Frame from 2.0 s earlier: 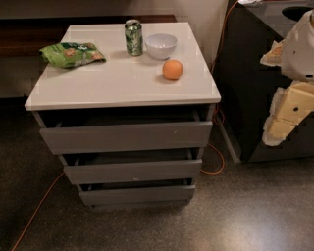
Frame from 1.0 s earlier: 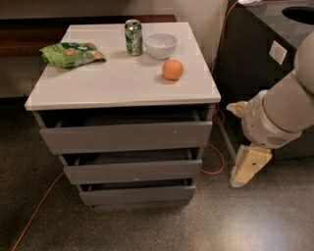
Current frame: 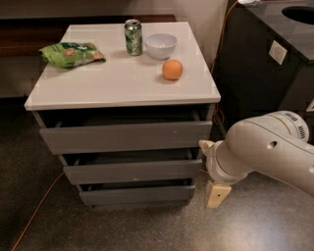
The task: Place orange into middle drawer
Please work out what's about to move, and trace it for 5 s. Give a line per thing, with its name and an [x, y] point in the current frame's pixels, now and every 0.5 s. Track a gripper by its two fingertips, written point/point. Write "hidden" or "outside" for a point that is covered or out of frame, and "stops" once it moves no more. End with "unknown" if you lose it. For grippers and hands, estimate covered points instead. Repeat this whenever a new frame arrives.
grey drawer: [133, 164] [133, 164] [133, 164] [133, 164] [133, 164] [133, 164] [133, 164] [133, 164] [133, 164] [133, 168] [132, 175]
robot gripper: [201, 143]/[210, 206] [198, 146]/[208, 208] [193, 151]/[202, 210] [185, 155]/[193, 208] [177, 153]/[182, 202] [172, 154]/[175, 200] [167, 153]/[170, 197] [166, 153]/[168, 192] [163, 156]/[165, 186] [164, 164]/[164, 180] [165, 176]/[165, 187]

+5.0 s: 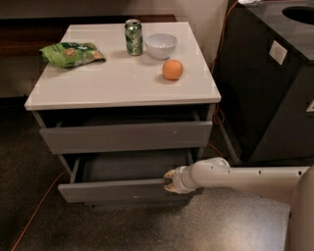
grey drawer: [132, 175] [132, 180] [132, 183] [132, 187] [132, 190] [132, 194] stops
robot gripper: [165, 176]/[165, 187] [166, 186]/[166, 194] [166, 193]/[166, 201] [166, 199]/[166, 208] [165, 205]/[165, 215] [165, 203]/[165, 225] [163, 176]/[166, 234] [166, 157]/[167, 215] [171, 137]/[168, 196] [178, 106]/[171, 173] [182, 82]/[174, 154]

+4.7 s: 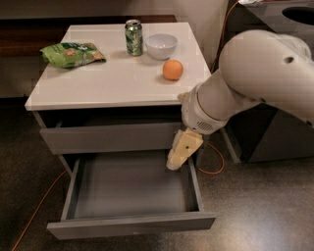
orange: [173, 70] [173, 70] [173, 70] [173, 70] [173, 70] [173, 70] [173, 70] [173, 70] [173, 70] [175, 69] [172, 82]
robot gripper: [179, 97]/[172, 167] [183, 75]/[175, 147] [194, 67]/[179, 131] [203, 63]/[183, 114] [206, 55]/[185, 93] [198, 50]/[179, 83] [190, 51]/[172, 81] [180, 56]/[166, 80] [172, 60]/[165, 77] [171, 61]/[166, 75] [169, 72]/[164, 89]

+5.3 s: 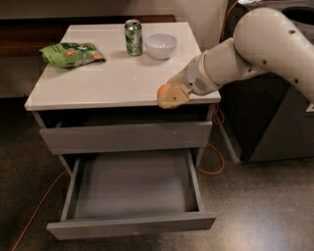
orange: [169, 96] [167, 118] [166, 138] [167, 151] [168, 156] [167, 166] [163, 175] [159, 180] [155, 187] [153, 190] [152, 194]
robot gripper: [166, 84]/[160, 104] [164, 105]/[158, 127] [163, 124]/[158, 148] [163, 138]/[159, 162] [164, 144]/[160, 167] [163, 154]/[160, 176] [159, 163]/[157, 184] [155, 170]/[153, 189] [151, 177]/[149, 197] [150, 181]/[148, 199] [149, 184]/[148, 202]

